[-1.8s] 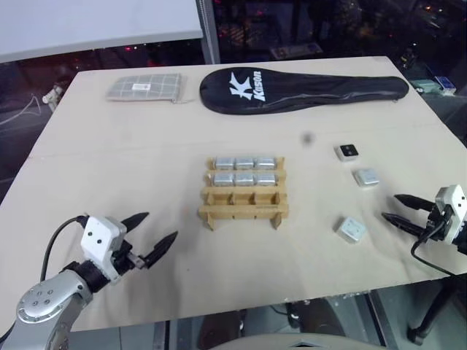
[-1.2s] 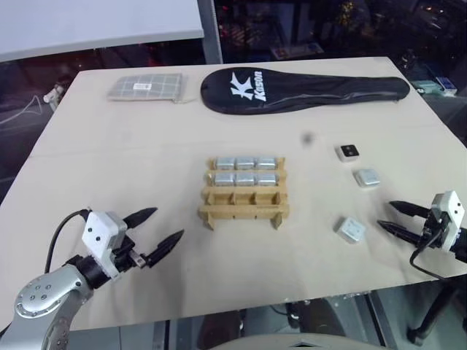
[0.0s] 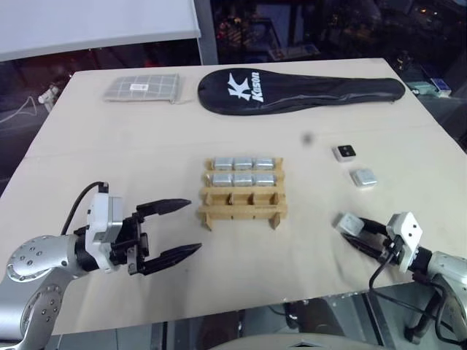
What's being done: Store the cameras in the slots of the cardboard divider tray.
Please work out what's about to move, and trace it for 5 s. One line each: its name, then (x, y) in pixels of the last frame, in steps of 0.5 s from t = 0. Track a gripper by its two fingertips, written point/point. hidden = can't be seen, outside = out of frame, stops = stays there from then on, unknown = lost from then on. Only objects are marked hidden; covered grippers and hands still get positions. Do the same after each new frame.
silver cube camera: (350, 225) (292, 194) (234, 191) (234, 200) (233, 199) (232, 199) (231, 194) (229, 186) (227, 182) (224, 185) (224, 187)
left gripper: (192, 202)/(202, 244) (220, 180)/(237, 210) (242, 172)/(254, 195) (241, 179)/(247, 190) (238, 180)/(244, 189) (235, 181)/(241, 189) (234, 177)/(240, 186) (234, 171)/(239, 182) (233, 169)/(236, 182) (231, 174)/(233, 188) (231, 177)/(232, 190)
right gripper: (355, 217)/(340, 233) (292, 180)/(286, 203) (232, 177)/(236, 202) (230, 183)/(238, 209) (230, 182)/(237, 209) (229, 182)/(237, 209) (260, 186)/(264, 219) (310, 197)/(313, 235) (361, 203)/(365, 245) (381, 205)/(386, 247) (382, 206)/(386, 247)

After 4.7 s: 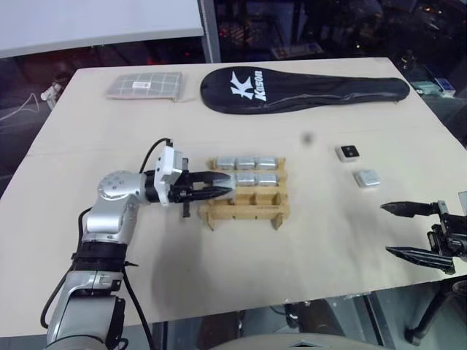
silver cube camera: (224, 186) (224, 187) (222, 188) (218, 192) (222, 197) (218, 194) stops
silver cube camera: (366, 177) (366, 177) (366, 177) (366, 177) (366, 177) (366, 177) (366, 177) (365, 177) (332, 170) (292, 170) (251, 171)
left gripper: (231, 176)/(233, 190) (231, 177)/(232, 191) (228, 178)/(229, 190) (224, 181)/(226, 194) (226, 182)/(228, 205) (208, 150)/(209, 186) (186, 170)/(183, 214) (186, 173)/(181, 216) (209, 168)/(208, 201) (232, 162)/(235, 185) (255, 156)/(261, 170)
right gripper: (380, 206)/(385, 248) (382, 205)/(387, 246) (383, 205)/(387, 246) (383, 204)/(387, 245) (382, 206)/(386, 247) (388, 184)/(380, 215) (368, 169)/(343, 181) (369, 169)/(346, 176) (335, 160)/(318, 173) (288, 157)/(282, 178) (241, 154)/(245, 183)

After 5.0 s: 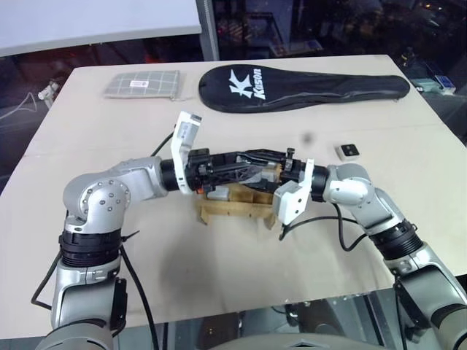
silver cube camera: (249, 171) (246, 174) (248, 166) (243, 176) (239, 188) (241, 190) (242, 195) (241, 195) stops
silver cube camera with black face: (347, 152) (347, 152) (351, 153) (350, 153) (349, 153) (349, 153) (349, 153) (345, 152) (342, 151) (342, 150) (295, 145)
left gripper: (257, 156)/(263, 168) (252, 160)/(258, 168) (250, 153)/(259, 163) (246, 165)/(252, 176) (243, 178)/(247, 191) (246, 173)/(250, 195) (249, 167)/(252, 201) (228, 156)/(229, 191) (209, 145)/(209, 183) (202, 142)/(204, 180) (220, 140)/(231, 171)
right gripper: (238, 154)/(243, 183) (235, 155)/(239, 187) (302, 144)/(287, 187) (356, 178)/(349, 216) (388, 203)/(391, 244) (386, 201)/(388, 242) (384, 199)/(386, 240) (375, 179)/(364, 207) (356, 154)/(337, 163) (353, 148)/(334, 153) (302, 137)/(287, 155)

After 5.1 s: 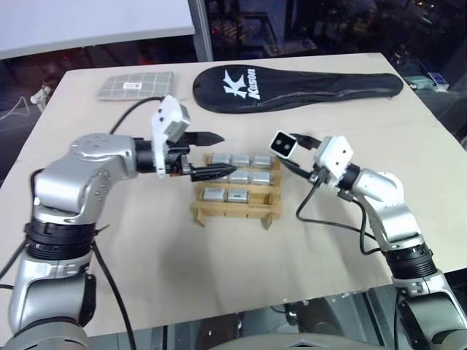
silver cube camera with black face: (283, 144) (262, 153) (248, 155) (246, 159) (247, 163) (263, 182) (264, 185) (265, 189) (266, 193) (265, 197) (265, 197)
left gripper: (225, 139)/(238, 168) (239, 143)/(250, 169) (252, 145)/(260, 171) (251, 146)/(259, 165) (251, 151)/(259, 162) (267, 169)/(274, 183) (269, 173)/(275, 188) (270, 177)/(276, 192) (271, 179)/(275, 198) (262, 172)/(264, 204) (193, 187)/(205, 213)
right gripper: (290, 134)/(276, 156) (264, 140)/(259, 165) (249, 141)/(250, 167) (246, 146)/(247, 172) (257, 149)/(255, 179) (314, 168)/(297, 202) (332, 176)/(316, 209) (351, 184)/(336, 216) (366, 191)/(351, 221) (367, 189)/(352, 219) (374, 191)/(364, 223)

